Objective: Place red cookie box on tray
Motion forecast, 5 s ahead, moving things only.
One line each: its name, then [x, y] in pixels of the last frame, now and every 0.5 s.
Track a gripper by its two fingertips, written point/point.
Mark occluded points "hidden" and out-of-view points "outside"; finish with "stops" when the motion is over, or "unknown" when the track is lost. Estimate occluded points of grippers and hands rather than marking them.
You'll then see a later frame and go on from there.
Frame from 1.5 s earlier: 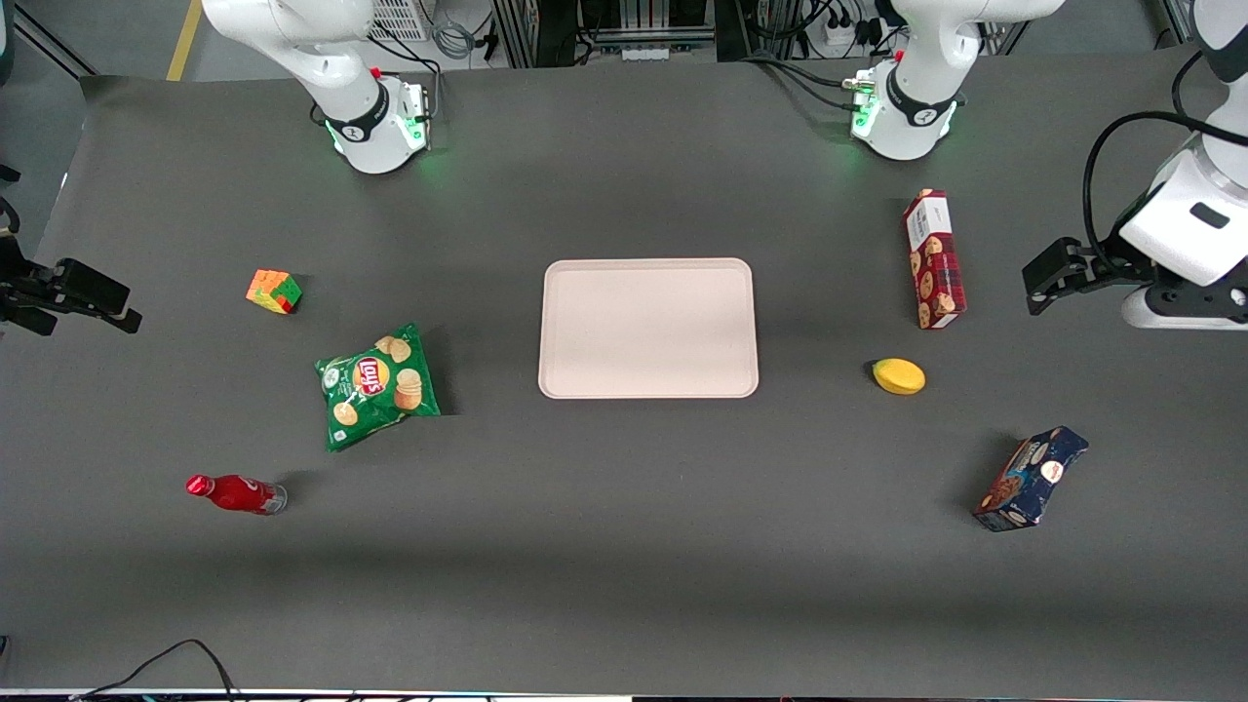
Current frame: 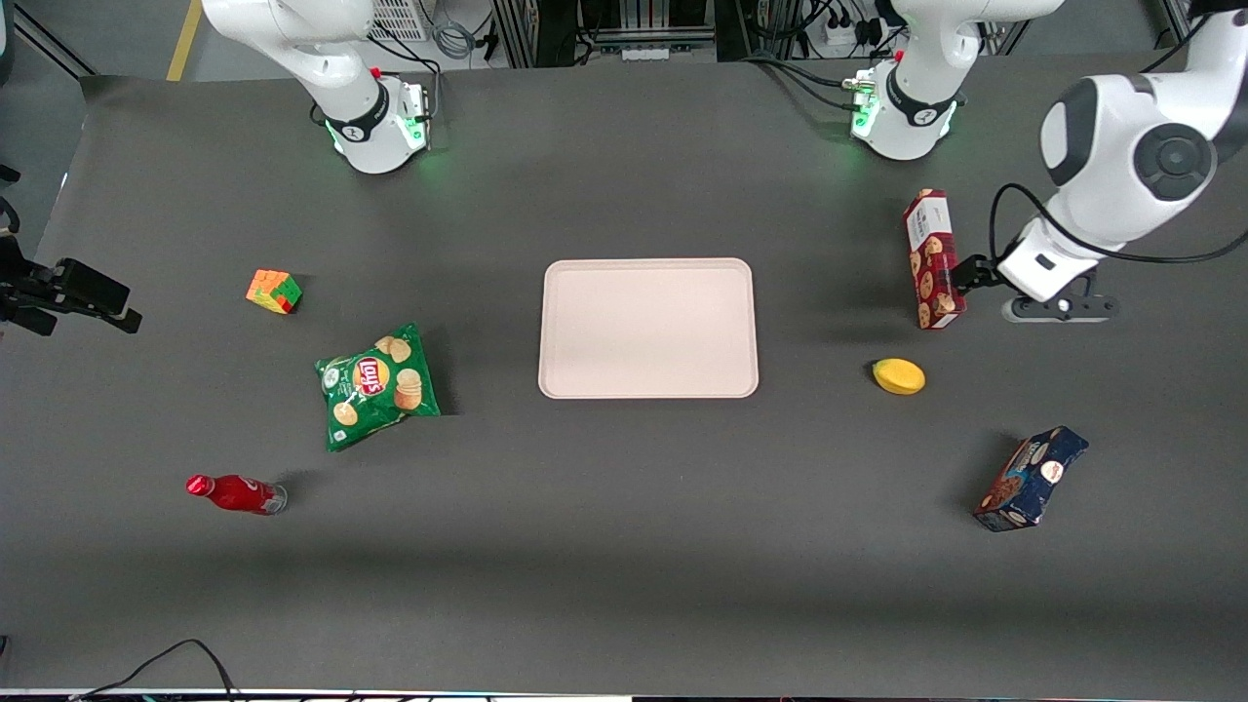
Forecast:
red cookie box: [934, 259] [934, 259] [934, 259] [935, 259] [938, 258] [945, 259] [963, 276] [873, 281] [773, 317] [734, 334] [726, 325]
gripper: [962, 290]/[1022, 288] [931, 269]/[984, 269] [921, 267]/[971, 267] [918, 267]/[962, 267] [923, 264]/[949, 264] [930, 263]/[947, 262] [951, 282]/[970, 283] [884, 291]/[906, 291] [742, 328]/[762, 326] [723, 341]/[741, 339] [715, 327]/[732, 325]

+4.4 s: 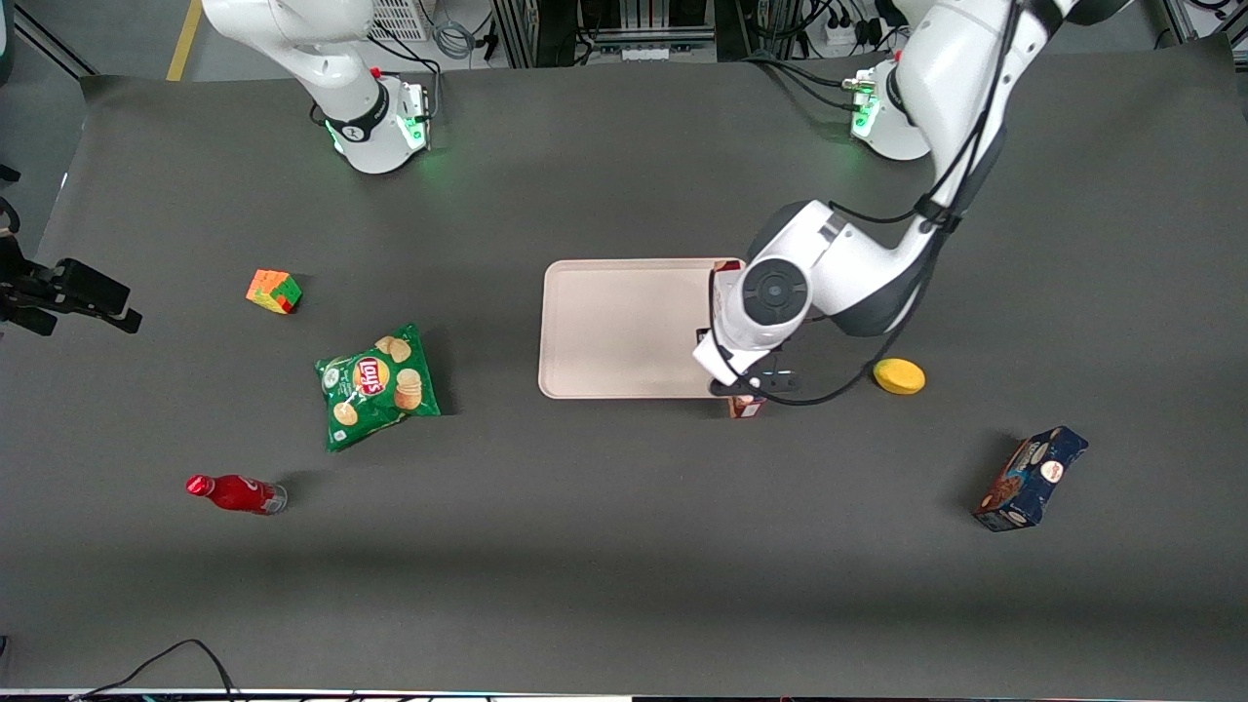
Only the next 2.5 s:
gripper: [728, 345]/[746, 344] [714, 329]/[731, 328] [714, 327]/[733, 326] [698, 329]/[748, 325] [732, 344]/[789, 338] [861, 362]/[930, 355]

